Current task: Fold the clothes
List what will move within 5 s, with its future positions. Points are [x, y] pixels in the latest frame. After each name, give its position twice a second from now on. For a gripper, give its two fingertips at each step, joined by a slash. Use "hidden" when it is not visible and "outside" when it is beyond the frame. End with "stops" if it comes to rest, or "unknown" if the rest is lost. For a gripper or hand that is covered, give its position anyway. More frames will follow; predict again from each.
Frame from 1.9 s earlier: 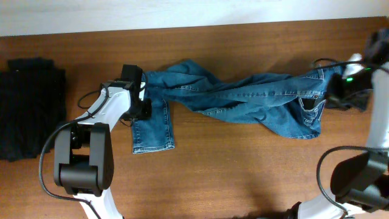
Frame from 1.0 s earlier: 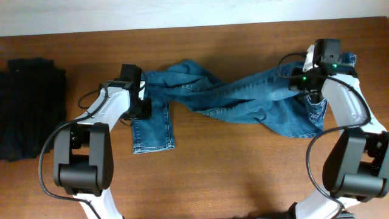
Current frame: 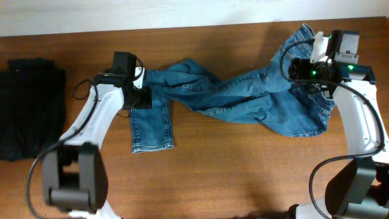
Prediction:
robot's left gripper: [137, 101]/[151, 101] [150, 106]/[165, 105] [150, 107]/[165, 106] [148, 109]/[163, 108] [148, 120]/[164, 118] [152, 124]/[169, 122] [152, 133]/[169, 131] [152, 134]/[169, 132] [145, 138]/[166, 134] [147, 137]/[157, 136] [145, 137]/[165, 135]
robot's right gripper: [290, 70]/[312, 72] [313, 91]/[314, 91] [350, 114]/[354, 116] [341, 102]/[341, 103] [313, 96]/[313, 96] [288, 112]/[288, 112] [281, 118]/[281, 118] [277, 125]/[278, 125] stops

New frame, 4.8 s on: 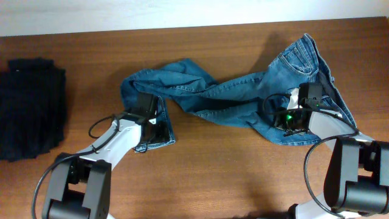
blue jeans: [250, 99] [250, 99] [251, 99] [252, 96] [251, 93] [251, 91] [249, 89] stops
robot's left gripper: [145, 137]/[166, 135] [146, 137]/[161, 136] [153, 136]/[153, 136] [150, 120]/[150, 120] [141, 71]/[141, 71] [122, 35]/[122, 35] [120, 17]/[121, 17] [112, 42]/[138, 48] [109, 40]/[140, 44] [144, 93]/[172, 94] [147, 96]/[174, 95]

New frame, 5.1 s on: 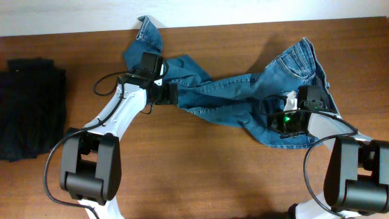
robot's left gripper: [147, 96]/[174, 95] [146, 102]/[173, 101] [145, 105]/[172, 102] [146, 90]/[171, 83] [148, 98]/[168, 92] [145, 98]/[157, 93] [144, 93]/[156, 89] [145, 90]/[157, 86] [145, 86]/[158, 81] [149, 84]/[153, 83] [150, 85]/[150, 85]

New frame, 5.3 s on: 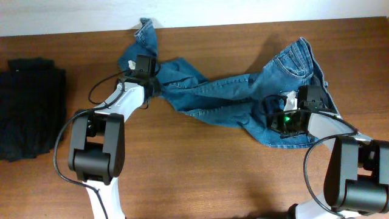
blue jeans: [244, 92] [231, 100] [227, 101] [227, 101] [227, 101] [227, 101] [227, 101] [227, 101] [226, 100] [224, 97] [223, 95]
robot's left gripper: [146, 91]/[146, 91] [136, 121]/[136, 121] [128, 124]/[138, 122] [123, 119]/[150, 116] [139, 116]/[161, 123] [147, 108]/[165, 120] [147, 108]/[165, 122] [149, 108]/[166, 122] [158, 118]/[158, 118] [147, 41]/[151, 43] [116, 73]/[145, 74]

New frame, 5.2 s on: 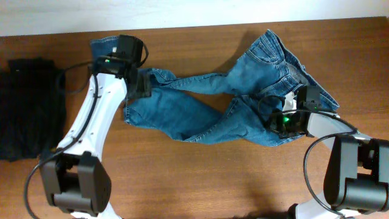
blue jeans: [223, 94] [223, 94] [223, 94] [223, 94] [223, 94] [223, 94] [221, 95] [219, 95] [217, 97] stops
robot's left gripper: [109, 94]/[140, 91] [119, 117]/[149, 112] [121, 127]/[150, 122] [115, 137]/[141, 126] [120, 129]/[143, 117] [135, 124]/[135, 124] [112, 97]/[112, 97] [97, 115]/[97, 115] [100, 131]/[100, 131] [96, 138]/[96, 138] [100, 143]/[100, 143]
robot's right gripper: [265, 128]/[265, 129] [265, 128]/[265, 129] [265, 128]/[265, 129] [265, 128]/[265, 129] [265, 128]/[265, 129] [265, 128]/[265, 129] [265, 128]/[265, 129] [265, 128]/[265, 129] [265, 128]/[265, 129] [273, 125]/[273, 125] [298, 112]/[298, 112]

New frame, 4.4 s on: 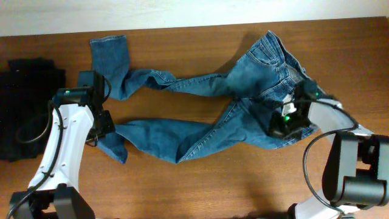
blue jeans: [216, 99] [216, 99] [218, 99] [221, 100] [223, 100] [224, 100] [225, 100] [236, 99] [259, 103] [270, 105] [271, 106]
robot's left gripper: [95, 137]/[95, 137] [99, 143]/[99, 143] [101, 144]/[101, 144] [103, 144]/[103, 144] [104, 145]/[104, 145] [105, 145]/[105, 145] [107, 146]/[107, 146] [122, 142]/[122, 142] [131, 141]/[131, 141] [121, 133]/[125, 132] [130, 153]/[142, 149]
robot's right gripper: [269, 135]/[269, 135] [295, 110]/[295, 110] [317, 114]/[317, 114] [328, 119]/[328, 119] [340, 102]/[340, 102] [309, 95]/[309, 95] [307, 96]/[307, 96] [333, 98]/[333, 98] [358, 114]/[358, 114] [371, 122]/[371, 122] [370, 121]/[370, 121]

